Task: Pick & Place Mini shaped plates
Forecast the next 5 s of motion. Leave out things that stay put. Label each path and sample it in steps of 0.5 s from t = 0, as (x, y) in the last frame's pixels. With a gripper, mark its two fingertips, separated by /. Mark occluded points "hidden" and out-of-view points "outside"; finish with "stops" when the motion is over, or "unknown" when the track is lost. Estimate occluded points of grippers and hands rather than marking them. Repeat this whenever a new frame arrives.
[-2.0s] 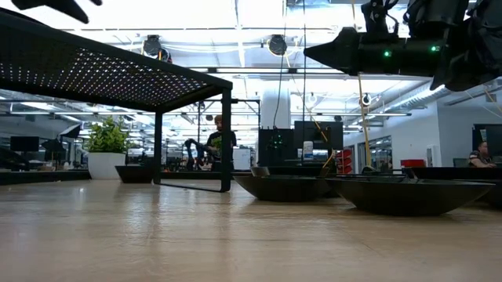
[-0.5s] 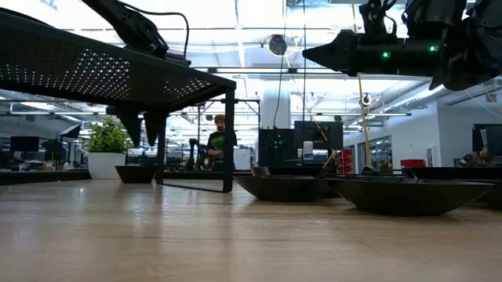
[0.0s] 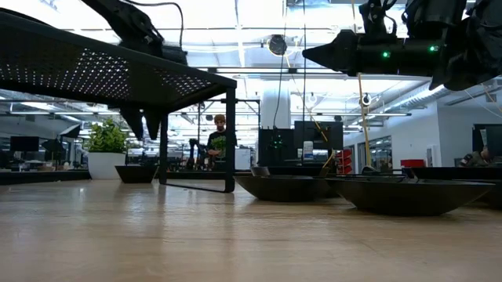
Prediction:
small black square plate: (136, 174) (136, 174) (136, 174) (136, 174) (136, 174) (136, 174) (139, 174) (144, 174) (145, 174) (149, 174) (154, 174)
robot's left gripper: (140, 142)/(152, 142) (139, 71)/(140, 70) (138, 16)/(138, 16) (130, 44)/(131, 42) (104, 106)/(107, 105) (96, 143)/(99, 142) (105, 175)/(109, 174) (121, 179)/(124, 178) (108, 182)/(124, 178) (117, 164)/(131, 159) (119, 174)/(134, 169)
robot's right gripper: (302, 54)/(309, 57) (299, 64)/(307, 67) (217, 72)/(220, 78) (205, 124)/(211, 122) (233, 139)/(235, 140) (229, 128)/(229, 128) (230, 130)/(230, 130) stops

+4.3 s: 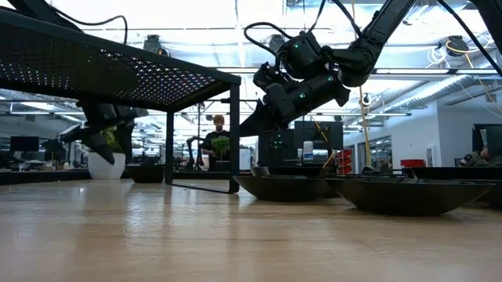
small black square plate: (147, 174) (152, 174) (157, 174) (161, 172) (162, 164) (163, 155) (130, 63) (82, 25) (61, 17) (50, 16) (42, 21)
robot's left gripper: (115, 166)/(130, 160) (118, 174)/(133, 170) (134, 169)/(148, 162) (134, 177)/(148, 172) (138, 178)/(147, 174) (148, 163)/(148, 162) (128, 82)/(128, 81) (69, 31)/(69, 31) (51, 33)/(51, 33) (39, 29)/(39, 28) (24, 30)/(26, 28)

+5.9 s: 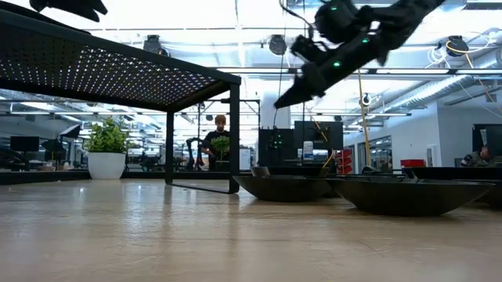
small black square plate: (315, 185) (315, 185) (315, 185) (315, 185) (315, 185) (315, 185) (315, 185) (289, 132) (262, 76) (258, 66) (254, 59)
robot's left gripper: (98, 23)/(104, 15) (94, 60)/(99, 50) (98, 57)/(103, 47) (98, 57)/(103, 47) (98, 57)/(103, 48) (98, 57)/(103, 48) (98, 57)/(103, 48) (131, 8)/outside (213, 31)/(227, 24) (239, 41)/(253, 43) (238, 47)/(249, 49)
robot's right gripper: (276, 107)/(277, 107) (306, 140)/(316, 140) (310, 162)/(318, 163) (313, 165)/(319, 166) (309, 177)/(315, 177) (307, 169)/(310, 169) (313, 173)/(313, 173) (287, 122)/(287, 122) (274, 62)/(274, 62) (273, 59)/(273, 59) (272, 45)/(272, 45)

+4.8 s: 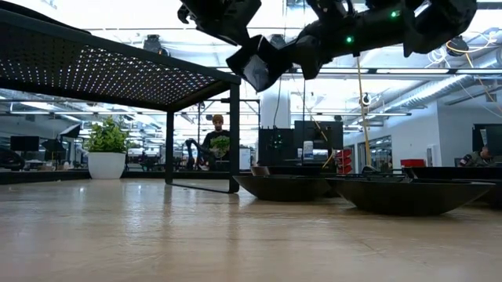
small black square plate: (256, 63) (250, 52) (172, 37) (95, 22) (61, 18) (48, 23) stops
robot's left gripper: (237, 44)/(248, 47) (242, 47)/(245, 47) (211, 21)/(211, 21) (91, 34)/(91, 34) (42, 27)/(42, 27) (22, 37)/(30, 30) (117, 5)/outside (168, 15)/(167, 1) (174, 47)/(178, 39) (174, 50)/(179, 43) (174, 50)/(179, 44)
robot's right gripper: (272, 54)/(272, 54) (272, 48)/(272, 48) (268, 52)/(276, 48) (268, 57)/(277, 52) (268, 57)/(277, 53) (268, 57)/(277, 53) (298, 72)/(304, 68) (359, 136)/(355, 134) (428, 152)/(418, 154) (437, 170)/(425, 171) (439, 174)/(431, 175)

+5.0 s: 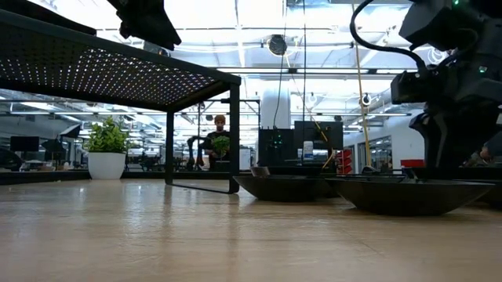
small black square plate: (453, 182) (428, 163) (384, 124) (304, 45) (294, 72) (292, 72) (290, 71) (287, 69) (254, 32) (151, 9) (94, 8)
robot's left gripper: (174, 50)/(179, 44) (174, 50)/(178, 44) (174, 49)/(179, 43) (226, 42)/(233, 34) (270, 37)/(279, 36) (274, 53)/(283, 58) (272, 55)/(281, 59) (272, 62)/(273, 62) (243, 33)/(243, 34) (130, 21)/(130, 21) (31, 10)/(32, 9)
robot's right gripper: (439, 174)/(431, 175) (440, 175)/(440, 175) (371, 113)/(371, 113) (316, 45)/(316, 45) (306, 69)/(306, 69) (306, 71)/(306, 71) (303, 69)/(303, 69) (303, 68)/(303, 68) (293, 59)/(297, 61) stops

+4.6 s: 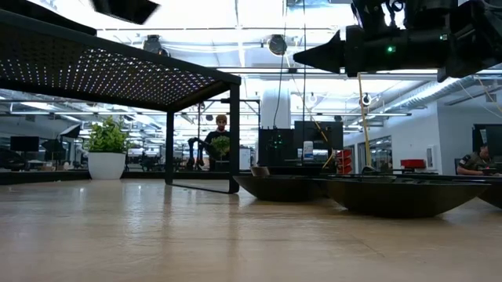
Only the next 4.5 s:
small black square plate: (127, 5) (85, 9) (49, 11) (49, 20) stops
small black square plate: (289, 179) (289, 179) (289, 179) (289, 179) (289, 179) (291, 178) (293, 178) (295, 179) (292, 171) (276, 102)
robot's left gripper: (103, 15)/(104, 15) (20, 14)/(20, 14) (4, 17)/(5, 15) (6, 23)/(13, 9) (84, 22)/(97, 5) (99, 33)/(115, 21) (100, 34)/(116, 23) (100, 34)/(116, 23) (101, 33)/(117, 23) (153, 9)/outside
robot's right gripper: (293, 58)/(298, 60) (293, 55)/(298, 58) (293, 54)/(298, 58) (293, 56)/(298, 60) (310, 114)/(312, 118) (302, 155)/(308, 156) (306, 172)/(312, 172) (304, 173)/(307, 173) (301, 162)/(301, 162) (283, 71)/(283, 71)

